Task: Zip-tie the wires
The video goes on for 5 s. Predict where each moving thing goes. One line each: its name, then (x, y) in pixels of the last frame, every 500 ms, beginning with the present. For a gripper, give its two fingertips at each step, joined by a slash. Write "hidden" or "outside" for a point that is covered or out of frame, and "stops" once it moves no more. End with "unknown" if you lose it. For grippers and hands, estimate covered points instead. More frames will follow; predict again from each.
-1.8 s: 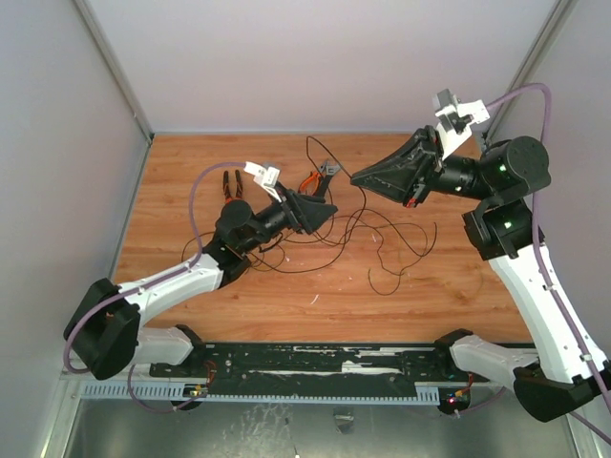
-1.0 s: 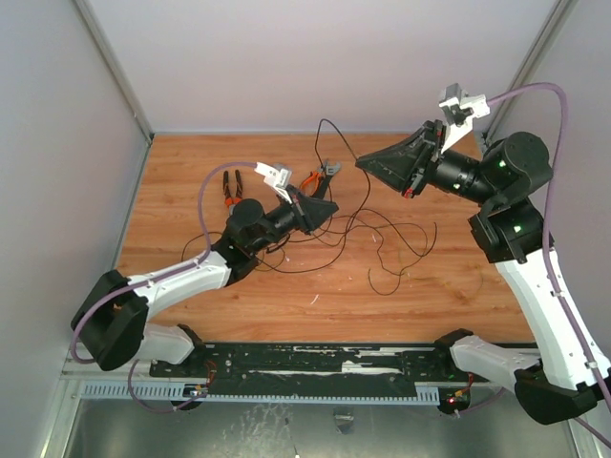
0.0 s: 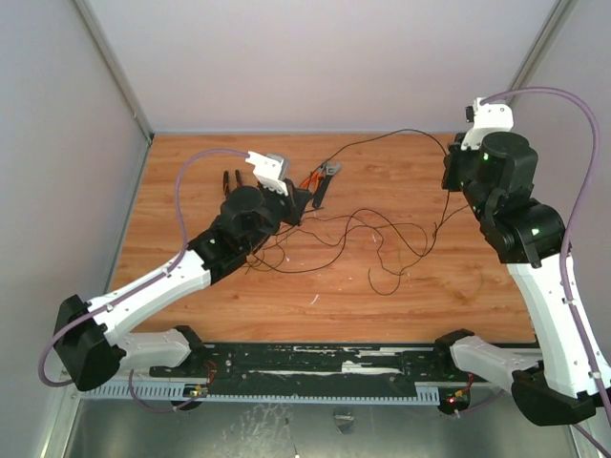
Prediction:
black wire: (368, 181) (352, 200) (336, 219) (320, 238) (318, 245) (320, 247) (324, 248) stops
left gripper: (311, 194)/(311, 197) (288, 214)/(287, 216) (265, 234)/(264, 236) (242, 254)/(240, 256) (237, 264)/(235, 266) (237, 268)/(235, 271) (240, 261)/(243, 269) (229, 233)/(246, 261) (234, 194)/(250, 227) (244, 204)/(266, 205) (245, 215)/(267, 218)
right gripper: (446, 186)/(446, 182) (421, 202)/(422, 199) (395, 217)/(398, 216) (370, 233)/(374, 233) (357, 238)/(361, 238) (354, 239)/(357, 239) (351, 239)/(361, 239) (352, 234)/(369, 233) (353, 229)/(372, 228) stops

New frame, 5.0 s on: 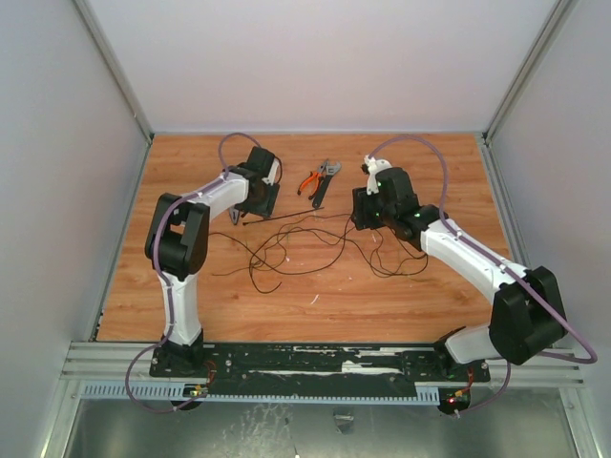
black zip tie: (283, 216) (283, 216) (284, 215) (289, 213) (301, 212) (305, 215) stops
left gripper: (245, 215)/(267, 218) (245, 215)/(268, 218) (246, 214)/(267, 217) (251, 210)/(273, 214) (265, 208)/(292, 213) (272, 210)/(298, 217) (259, 215)/(284, 221) (248, 219)/(271, 226) (249, 225)/(273, 232) (250, 229)/(274, 237) (255, 219)/(279, 226)

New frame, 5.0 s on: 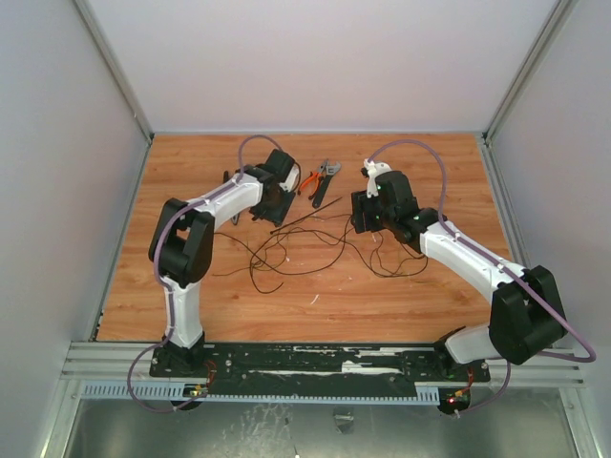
black zip tie: (305, 216) (305, 216) (305, 216) (305, 215) (303, 215) (283, 207) (273, 171) (315, 159) (331, 194) (345, 206) (357, 223)
left gripper: (255, 219)/(279, 226) (256, 222)/(277, 230) (258, 224)/(275, 233) (259, 225)/(274, 234) (263, 229)/(271, 235) (255, 223)/(259, 224) (251, 198)/(254, 199) (283, 185)/(285, 186) (284, 195)/(286, 198) (292, 188)/(293, 192) (308, 200)/(308, 204)
right gripper: (356, 232)/(375, 231) (356, 232)/(375, 231) (356, 232)/(375, 231) (356, 232)/(375, 231) (356, 232)/(375, 231) (356, 232)/(375, 230) (353, 227)/(374, 225) (388, 175)/(416, 184) (375, 163)/(395, 167) (331, 202)/(341, 199) (321, 208)/(327, 205)

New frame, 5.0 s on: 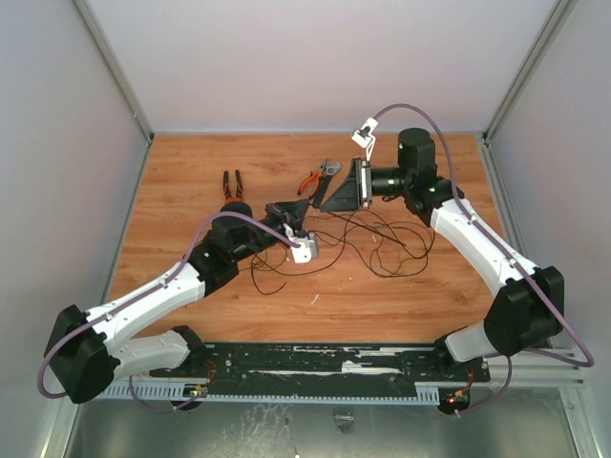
black zip tie: (358, 224) (361, 225) (364, 226) (365, 229) (365, 228) (363, 235) (371, 231) (376, 227) (374, 229) (380, 223) (375, 229)
left gripper: (308, 200)/(308, 204) (310, 205)/(310, 208) (312, 209)/(312, 213) (312, 209)/(312, 213) (312, 209)/(312, 213) (293, 184)/(308, 220) (270, 176)/(303, 202) (266, 187)/(296, 203) (258, 181)/(286, 187) (292, 181)/(313, 195) (321, 189)/(330, 204)
right gripper: (321, 208)/(327, 205) (317, 208)/(322, 204) (314, 209)/(318, 203) (319, 221)/(322, 216) (322, 220)/(323, 218) (324, 225)/(325, 222) (336, 211)/(337, 208) (348, 199)/(349, 196) (351, 198)/(353, 195) (359, 192)/(361, 189) (349, 202)/(351, 200)

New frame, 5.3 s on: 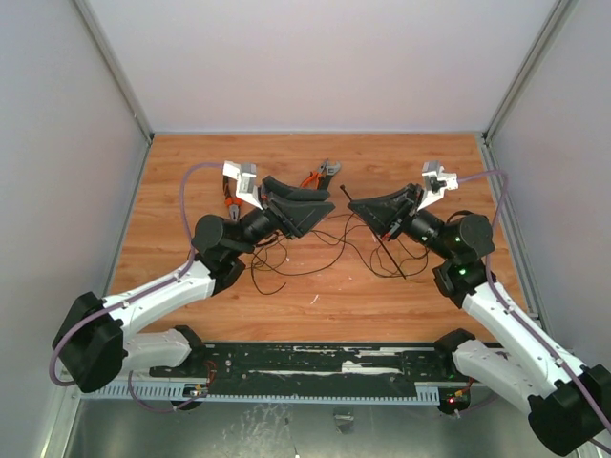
black zip tie: (373, 232) (370, 234) (369, 233) (367, 232) (367, 234) (367, 235) (367, 235) (358, 220) (342, 188) (329, 162) (330, 178)
left gripper: (329, 194)/(335, 206) (342, 196)/(345, 204) (345, 194)/(347, 201) (348, 193)/(349, 198) (350, 194)/(351, 199) (352, 196)/(353, 201) (355, 198)/(356, 202) (351, 185)/(352, 190) (340, 159)/(341, 163) (332, 137)/(333, 141) (335, 152)/(335, 155)
right gripper: (347, 206)/(349, 203) (346, 208)/(347, 205) (345, 212)/(347, 208) (345, 216)/(347, 212) (345, 217)/(347, 213) (345, 218)/(347, 214) (345, 218)/(347, 214) (351, 220)/(358, 214) (361, 223)/(381, 213) (369, 227)/(401, 214) (367, 229)/(399, 216)

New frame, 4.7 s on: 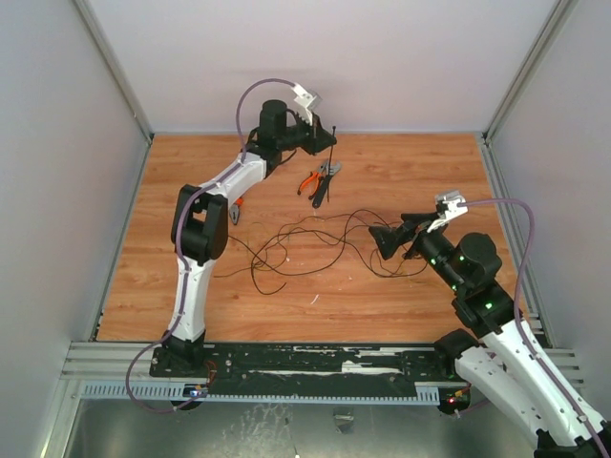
black zip tie: (330, 164) (330, 188) (331, 204) (333, 212) (333, 218) (333, 220) (333, 221) (332, 223) (332, 224) (330, 227) (326, 232)
left gripper: (335, 139)/(336, 142) (334, 162)/(335, 165) (336, 176)/(336, 179) (339, 184)/(339, 187) (340, 191)/(340, 194) (340, 194)/(340, 196) (340, 193)/(340, 196) (339, 195)/(339, 198) (337, 197)/(337, 200) (334, 199)/(334, 202) (329, 204)/(329, 207)
right gripper: (368, 229)/(401, 216) (366, 228)/(398, 216) (357, 245)/(387, 234) (344, 273)/(373, 265) (334, 292)/(362, 286) (327, 295)/(355, 291) (316, 279)/(343, 277) (309, 267)/(335, 266) (310, 258)/(334, 258) (308, 252)/(332, 252) (306, 245)/(330, 247)

